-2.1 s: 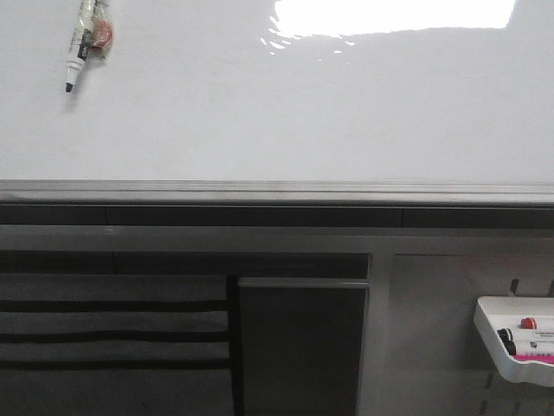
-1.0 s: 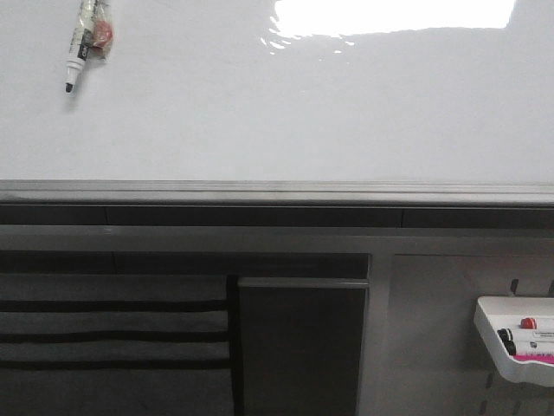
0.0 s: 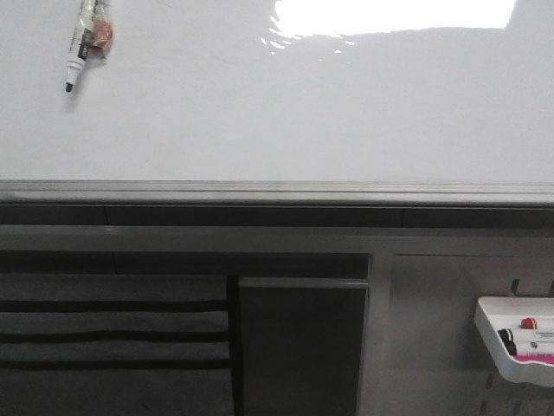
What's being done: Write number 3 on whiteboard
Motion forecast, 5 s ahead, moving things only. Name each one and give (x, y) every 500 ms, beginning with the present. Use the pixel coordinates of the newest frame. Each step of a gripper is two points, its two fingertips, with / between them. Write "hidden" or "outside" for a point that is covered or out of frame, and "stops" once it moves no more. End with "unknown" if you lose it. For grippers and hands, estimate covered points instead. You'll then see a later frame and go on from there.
whiteboard marker with taped red magnet: (87, 33) (87, 33) (87, 33) (87, 33) (87, 33) (87, 33) (84, 32) (69, 27) (55, 23) (133, 52) (209, 42)
left gripper: outside outside outside outside (40, 14)/(35, 0) (75, 37)/(71, 17) (102, 62)/(100, 36) (64, 67)/(61, 40) (25, 72)/(22, 44) (59, 110)/(58, 68) (128, 111)/(136, 68)

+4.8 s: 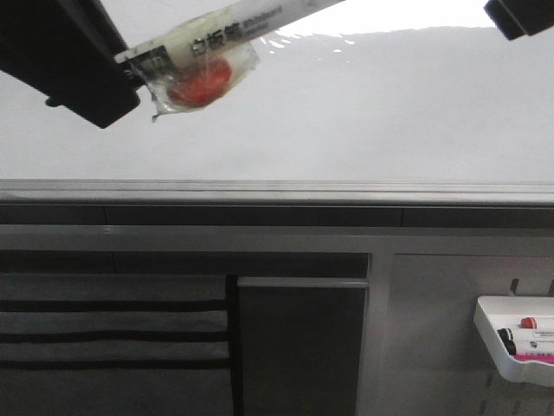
whiteboard marker with taped red magnet: (203, 46) (216, 37) (216, 37) (218, 35) (218, 33) (254, 28) (344, 16) (431, 18) (484, 59) (435, 29) (356, 46)
left gripper: (123, 113)/(130, 69) (137, 107)/(145, 66) (137, 107)/(145, 66) (138, 105)/(147, 63) (138, 104)/(147, 62) (138, 104)/(147, 62) outside outside outside outside outside
right gripper: (518, 19)/(497, 23) (333, 0)/(345, 16) (234, 0)/(264, 13) (229, 35)/(249, 25) (229, 47)/(243, 29) (270, 38)/(279, 23) (368, 17)/(367, 10) (460, 14)/(452, 11) (508, 59)/(503, 46) (453, 25)/(453, 16) (365, 39)/(376, 37)

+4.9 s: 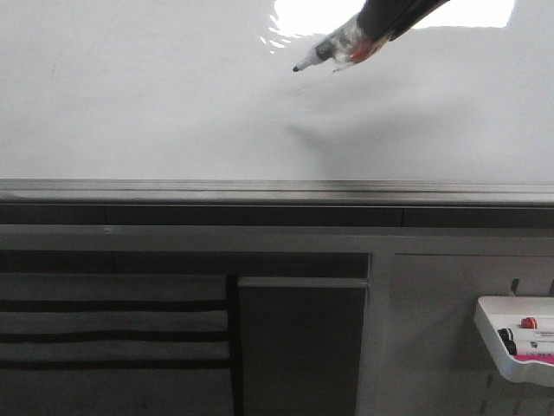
whiteboard marker with taped red magnet: (357, 39) (352, 72) (345, 106) (312, 74) (333, 50) (352, 42) (301, 11) (284, 4) (281, 5) (275, 8) (233, 17)
left gripper: outside outside outside outside outside outside (112, 56)/(101, 6) (242, 83)/(231, 29) (239, 61)/(236, 23) (231, 64)/(228, 25) (197, 69)/(194, 29)
right gripper: (366, 32)/(377, 30) (359, 66)/(372, 63) (352, 100)/(367, 97) (321, 68)/(337, 66) (351, 49)/(359, 40) (378, 48)/(379, 30) (331, 21)/(332, 3) (315, 13)/(316, 0) (315, 17)/(317, 0) (323, 27)/(327, 0) (327, 33)/(333, 0)

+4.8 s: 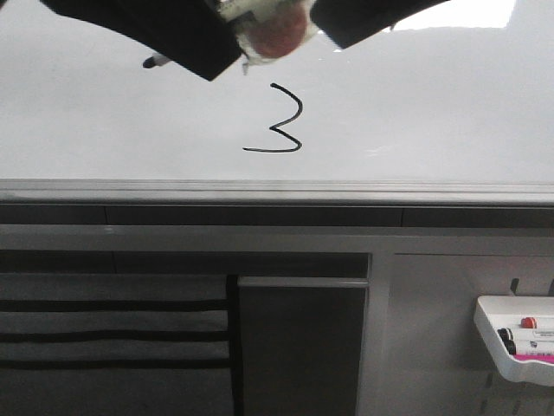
whiteboard marker with taped red magnet: (271, 10) (176, 28) (81, 46) (40, 57) (36, 61) (31, 66) stops
left gripper: (227, 65)/(223, 26) (152, 76)/(150, 32) (77, 87)/(78, 39) outside outside outside outside outside outside outside outside

